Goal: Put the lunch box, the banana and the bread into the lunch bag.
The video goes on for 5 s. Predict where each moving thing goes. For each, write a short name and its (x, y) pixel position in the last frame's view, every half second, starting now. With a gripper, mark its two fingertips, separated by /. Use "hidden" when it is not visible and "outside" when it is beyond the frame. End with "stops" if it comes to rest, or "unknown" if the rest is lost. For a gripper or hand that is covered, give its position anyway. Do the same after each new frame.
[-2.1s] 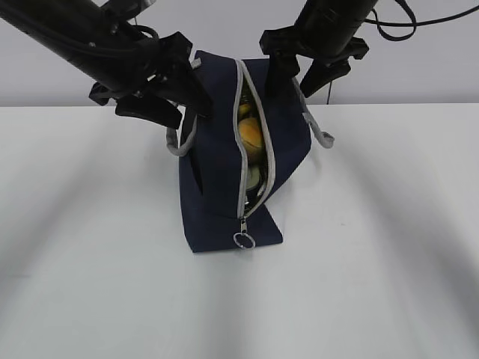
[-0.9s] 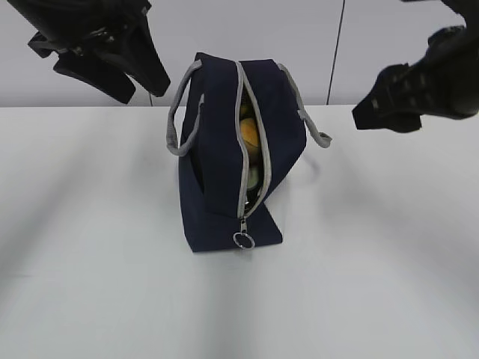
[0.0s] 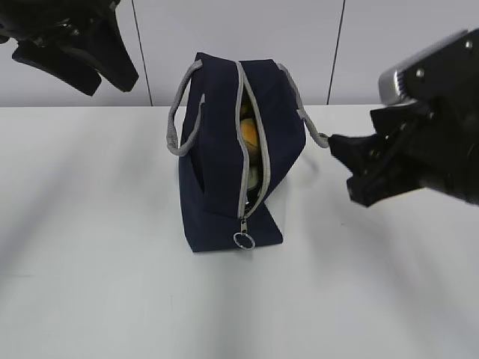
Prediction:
robot's right gripper: (335, 147)/(370, 124) (313, 227)/(343, 203) (273, 267)/(296, 241) (268, 273)/(291, 249) (246, 256)/(266, 237) (243, 260)/(263, 242) (238, 254)/(256, 238) (243, 249)/(251, 242) (245, 245)/(245, 245) (255, 246)/(255, 246) (263, 212)/(263, 212)

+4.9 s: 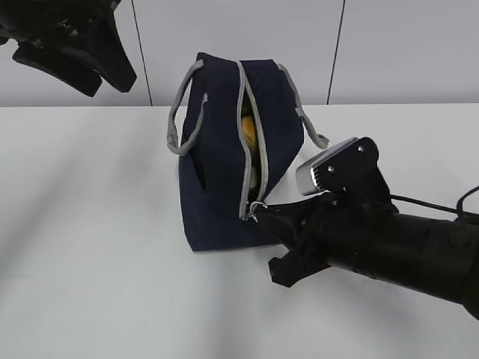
navy lunch bag with grey handles: (237, 150) (233, 140) (229, 134) (226, 130) (225, 127) (225, 125) (225, 123) (219, 127) (212, 133) (206, 136) (206, 137)
robot's left gripper: (98, 88)/(128, 84) (98, 88)/(128, 84) (96, 88)/(126, 85) (88, 88)/(118, 86) (100, 95)/(128, 94) (160, 103)/(185, 101) (192, 110)/(197, 110) (173, 122)/(173, 122) (158, 129)/(158, 129) (154, 130)/(155, 130) (152, 130)/(152, 130)
robot's right gripper: (262, 219)/(262, 219) (256, 182)/(256, 182) (245, 121)/(245, 121) (230, 73)/(230, 73) (225, 47)/(225, 47) (225, 38)/(225, 38) (224, 36)/(224, 36) (223, 33)/(223, 33) (234, 18)/(234, 18) (245, 24)/(245, 24) (264, 27)/(264, 27)

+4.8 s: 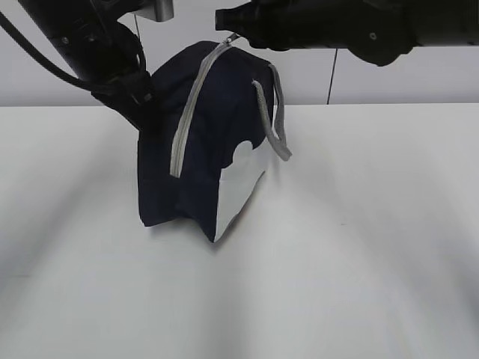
navy lunch bag with grey handles: (205, 136) (207, 139) (205, 140) (203, 143) (201, 151) (201, 154) (200, 157) (197, 152) (194, 148) (187, 144) (182, 141)
robot's left gripper: (154, 130)/(154, 130) (152, 130)/(152, 130) (149, 125)/(149, 125) (144, 127)/(148, 129) (138, 82)/(162, 89) (173, 50)/(198, 52) (186, 83)/(202, 85) (197, 83)/(198, 83) (194, 74)/(194, 74) (182, 60)/(182, 60) (181, 60)/(181, 60)
robot's right gripper: (250, 28)/(250, 28) (272, 34)/(272, 34) (273, 35)/(273, 35) (255, 45)/(255, 45) (253, 49)/(253, 49) (253, 50)/(253, 50) (253, 51)/(253, 51) (261, 50)/(261, 50) (277, 57)/(277, 57) (281, 95)/(281, 95) (282, 101)/(282, 101)

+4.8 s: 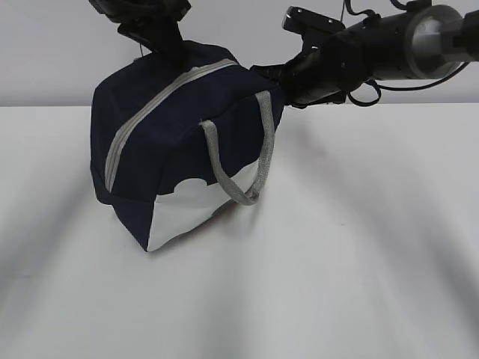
navy lunch bag with grey handles: (182, 141) (181, 141) (180, 142) (179, 148) (178, 153) (178, 158) stops
robot's left gripper: (181, 60)/(181, 60) (181, 60)/(181, 60) (180, 60)/(180, 60) (177, 61)/(177, 61) (179, 77)/(179, 77) (168, 78)/(187, 82) (139, 39)/(166, 43) (25, 56)/(57, 59) outside outside outside
robot's right gripper: (282, 99)/(282, 99) (275, 103)/(283, 104) (282, 105)/(303, 105) (312, 110)/(335, 107) (319, 106)/(344, 101) (309, 97)/(333, 91) (340, 92)/(367, 85) (383, 85)/(413, 77) (452, 107)/outside outside outside

